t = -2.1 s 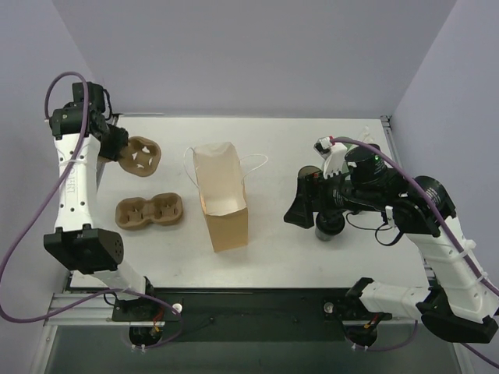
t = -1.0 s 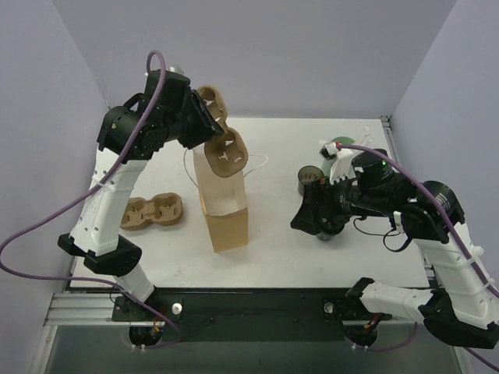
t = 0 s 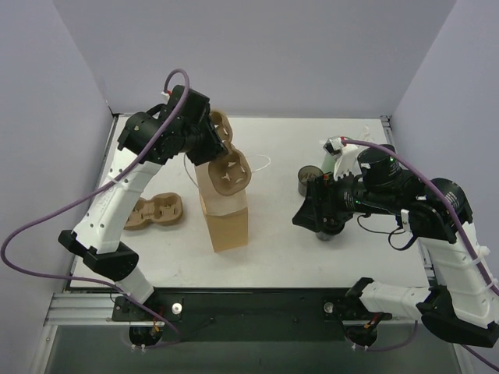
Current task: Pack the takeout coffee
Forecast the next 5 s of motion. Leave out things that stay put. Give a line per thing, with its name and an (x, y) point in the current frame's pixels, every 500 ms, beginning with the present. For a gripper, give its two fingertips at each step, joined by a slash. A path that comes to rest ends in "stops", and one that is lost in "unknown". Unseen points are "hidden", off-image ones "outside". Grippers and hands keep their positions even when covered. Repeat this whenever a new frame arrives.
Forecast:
brown pulp cup carrier: (224, 153) (219, 164) (219, 173) (220, 176) (222, 179) (222, 180) (219, 183) (219, 183) (222, 183) (223, 191) (219, 194)
brown paper bag with white handles: (222, 197) (222, 197) (222, 197) (222, 197) (222, 197) (222, 197) (220, 200) (219, 201) (222, 201) (222, 205) (219, 208)
robot's left gripper: (213, 158)/(225, 151) (208, 167)/(219, 161) (207, 176)/(219, 170) (208, 179)/(220, 173) (213, 181)/(225, 177) (213, 182)/(225, 177) (210, 186)/(222, 182) (210, 186)/(223, 183) (216, 182)/(228, 179) (215, 194)/(227, 191) (211, 196)/(223, 193)
robot's right gripper: (295, 220)/(316, 209) (295, 220)/(316, 210) (295, 220)/(316, 210) (295, 220)/(316, 210) (295, 220)/(316, 210) (293, 202)/(315, 194) (259, 153)/(278, 153) (246, 163)/(256, 163) (254, 170)/(254, 170) (256, 165)/(256, 165) (253, 165)/(253, 165)

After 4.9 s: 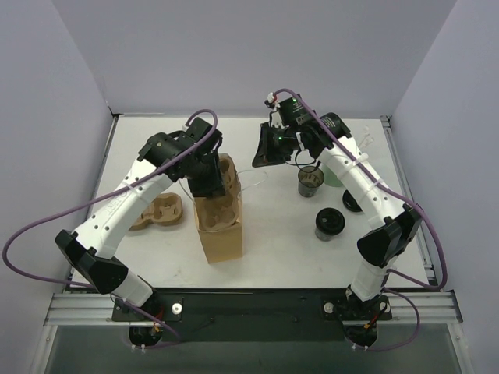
brown pulp cup carrier: (219, 194) (219, 193) (218, 193) (218, 192) (217, 192) (216, 190) (213, 188) (210, 185) (210, 188) (209, 193) (209, 196)
brown paper bag with white handles: (219, 208) (219, 208) (219, 208) (218, 207) (218, 207) (216, 205) (214, 203) (213, 202) stops
robot's left gripper: (211, 196)/(223, 193) (211, 195)/(223, 192) (209, 194)/(221, 192) (208, 194)/(221, 191) (208, 194)/(221, 191) (206, 192)/(218, 190) (202, 189)/(214, 187) (200, 187)/(212, 185) (199, 189)/(212, 187) (200, 198)/(212, 196) (200, 194)/(216, 191)
robot's right gripper: (253, 165)/(253, 165) (248, 167)/(252, 167) (248, 170)/(255, 171) (243, 178)/(256, 178) (239, 188)/(251, 188) (249, 186)/(249, 186) (253, 187)/(253, 187) (254, 188)/(254, 188) (239, 179)/(239, 179) stops

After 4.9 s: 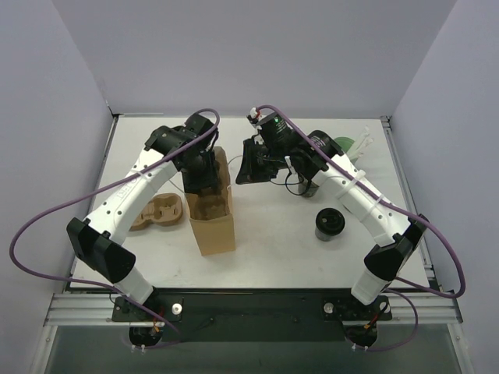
brown pulp cup carrier: (209, 196) (209, 197) (210, 202) (211, 203) (211, 203) (211, 203) (213, 203) (224, 204) (234, 206) stops
brown paper bag with white handles: (211, 200) (211, 200) (211, 199) (212, 199) (212, 199) (212, 199) (214, 197) (224, 198) (233, 201) stops
robot's left gripper: (200, 194)/(215, 191) (201, 189)/(218, 186) (196, 145)/(215, 141) (161, 135)/(188, 125) (143, 156)/(166, 139) (146, 165)/(169, 151) (155, 143)/(183, 138) (180, 143)/(204, 142) (197, 158)/(216, 162) (204, 155)/(219, 160) (215, 151)/(220, 153)
robot's right gripper: (238, 181)/(238, 181) (239, 181)/(239, 181) (244, 181)/(244, 181) (235, 168)/(252, 169) (225, 190)/(241, 195) (225, 206)/(241, 211) (241, 202)/(241, 202) (265, 192)/(266, 192) (270, 191)/(271, 191) stops

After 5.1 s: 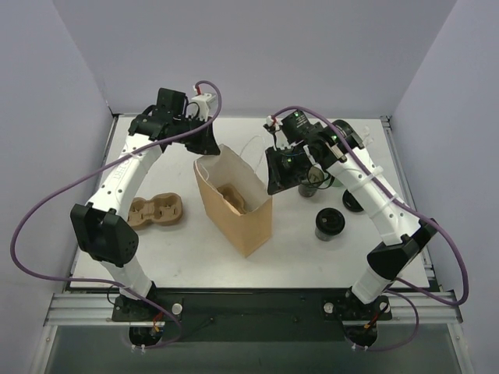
brown pulp cup carrier: (234, 205) (235, 213) (239, 210) hidden hidden hidden hidden hidden hidden (245, 217) (247, 217)
brown paper bag with white handles: (234, 200) (235, 206) (241, 202) (239, 206) (236, 210) (236, 210) (236, 210) (237, 210) (239, 210) (245, 210) (249, 210)
dark coffee cup with black lid: (329, 224) (329, 224) (329, 224) (329, 224) (329, 224) (330, 224) (331, 224) (328, 211) (321, 183) (287, 186) hidden
robot's left gripper: (219, 152)/(219, 152) (211, 161)/(211, 161) (209, 167)/(209, 167) (204, 176)/(205, 176) (197, 181)/(209, 179) (192, 184)/(209, 182) (189, 181)/(206, 180) (190, 181)/(207, 181) (205, 179)/(205, 179) (215, 175)/(215, 175) (219, 181)/(219, 181)
robot's right gripper: (270, 192)/(271, 192) (274, 153)/(291, 155) (309, 160)/(335, 165) (326, 205)/(353, 208) (320, 214)/(345, 216) (321, 218)/(345, 219) (323, 218)/(342, 219) (323, 216)/(342, 217) (317, 180)/(338, 179) (302, 174)/(321, 166) (264, 200)/(282, 185)

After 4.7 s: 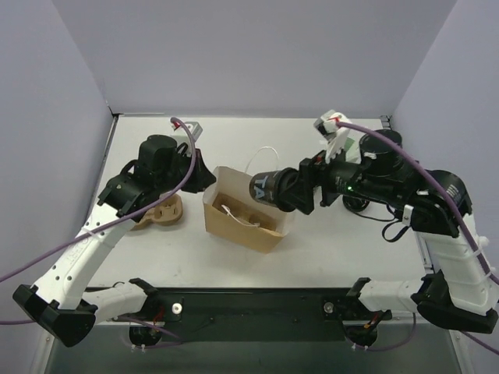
robot's left gripper: (214, 179)/(214, 179) (221, 177)/(221, 177) (225, 188)/(225, 188) (223, 195)/(223, 195) (217, 204)/(217, 204) (215, 204)/(215, 204) (214, 202)/(214, 202) (218, 184)/(218, 184) (218, 194)/(218, 194) (217, 196)/(217, 196) (219, 192)/(219, 192)
robot's right gripper: (282, 193)/(298, 179) (262, 207)/(279, 190) (263, 223)/(277, 204) (248, 218)/(260, 198) (244, 221)/(254, 203) (239, 219)/(251, 202) (237, 213)/(249, 196) (251, 209)/(262, 190) (257, 214)/(267, 195) stops

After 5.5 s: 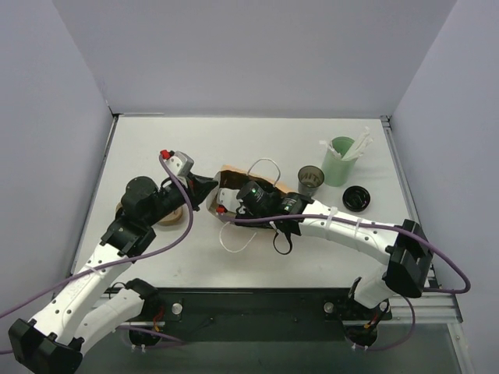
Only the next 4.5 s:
brown paper bag with white handles: (251, 199) (250, 194) (250, 194) (249, 200) (247, 203) (245, 205) (244, 203) (241, 200) (239, 199) (236, 198)
robot's left gripper: (217, 181)/(217, 181) (215, 183)/(215, 183) (215, 184)/(215, 184) (214, 192)/(214, 192) (211, 205)/(211, 205) stops
robot's right gripper: (260, 210)/(264, 190) (261, 201)/(265, 182) (259, 200)/(262, 181) (265, 202)/(267, 183) (262, 212)/(262, 193) (259, 210)/(260, 191) (256, 205)/(258, 187) (252, 201)/(255, 183) (249, 198)/(252, 180) (247, 196)/(251, 179)

